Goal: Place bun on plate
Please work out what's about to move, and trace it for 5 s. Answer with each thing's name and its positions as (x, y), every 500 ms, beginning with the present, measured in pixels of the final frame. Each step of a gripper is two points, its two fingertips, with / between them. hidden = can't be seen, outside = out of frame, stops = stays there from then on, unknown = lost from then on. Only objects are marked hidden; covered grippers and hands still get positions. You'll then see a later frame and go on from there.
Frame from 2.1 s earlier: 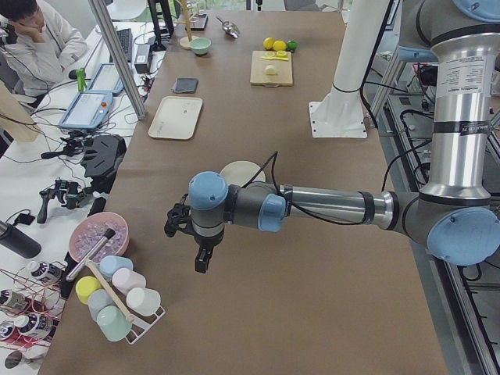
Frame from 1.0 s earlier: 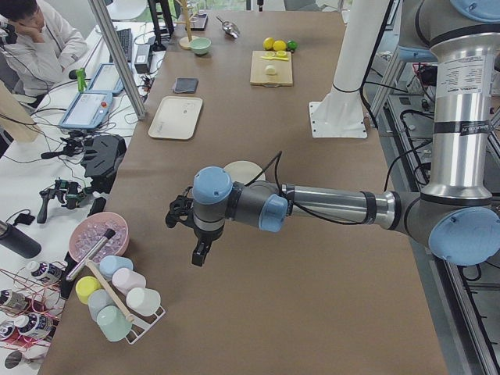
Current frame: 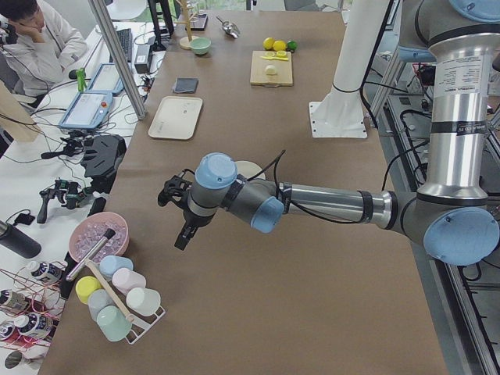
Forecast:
cream round plate: (243, 177) (243, 177) (243, 177) (243, 177) (243, 177) (243, 177) (242, 170) (239, 156) (243, 134) (246, 112) (249, 112)
robot's left gripper: (182, 245)/(197, 222) (194, 226)/(206, 204) (213, 210)/(220, 188) (225, 204)/(229, 184) (231, 202)/(234, 185) (236, 202)/(237, 196) (238, 198)/(239, 197) (233, 178)/(234, 177) (232, 146)/(232, 145) (242, 130)/(242, 129) (252, 131)/(252, 131)
robot's right gripper: (255, 6)/(252, 0) (252, 11)/(252, 6) (251, 26)/(252, 20) (251, 30)/(253, 24) stops

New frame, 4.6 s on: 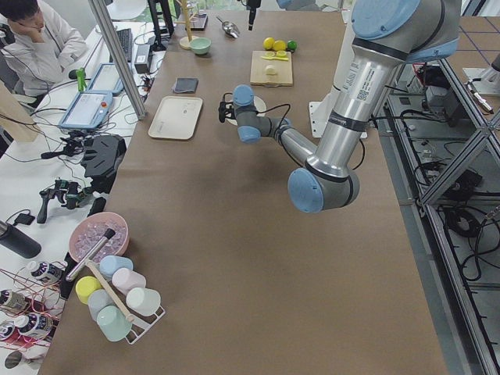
robot's left gripper: (243, 129)/(243, 128) (252, 132)/(252, 131) (252, 130)/(252, 127) (238, 135)/(239, 119) (214, 151)/(219, 133) (190, 193)/(202, 174) (182, 230)/(191, 205) (181, 236)/(190, 209) stops
robot's right gripper: (251, 30)/(252, 25) (251, 30)/(253, 25) (251, 30)/(253, 25) (249, 33)/(251, 28) (252, 44)/(255, 38) (260, 52)/(263, 45) (269, 60)/(271, 52) (273, 71)/(274, 63) (272, 75)/(272, 67) (272, 74)/(271, 71) (269, 71)/(269, 70)

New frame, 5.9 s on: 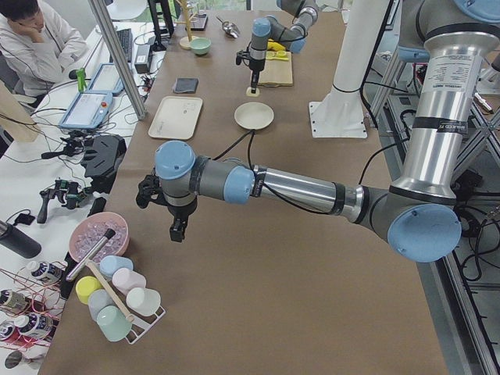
pale yellow bun: (252, 91) (253, 107) (257, 118) stops
robot's left gripper: (181, 237)/(190, 210) (181, 237)/(190, 210) (181, 237)/(190, 211) (183, 240)/(191, 213) (205, 263)/(211, 235) (212, 268)/(215, 240) (215, 272)/(217, 243) (212, 286)/(215, 257) (211, 286)/(216, 257) (214, 275)/(219, 247) (215, 271)/(221, 242)
robot's right gripper: (253, 94)/(254, 92) (254, 112)/(256, 107) (255, 114)/(258, 104) (243, 101)/(246, 92) (229, 77)/(231, 69) (222, 48)/(222, 40) (223, 19)/(222, 11) outside outside (248, 2)/outside (252, 5)/outside

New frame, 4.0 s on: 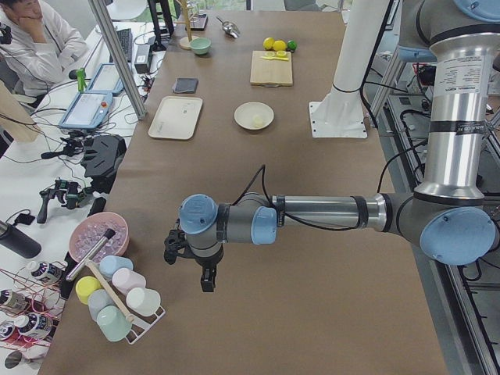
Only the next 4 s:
robot's left gripper: (211, 286)/(216, 257) (214, 275)/(219, 247) (215, 271)/(221, 242) (225, 278)/(229, 250) stops
robot's right gripper: outside (248, 2)/outside (252, 5)/outside stops

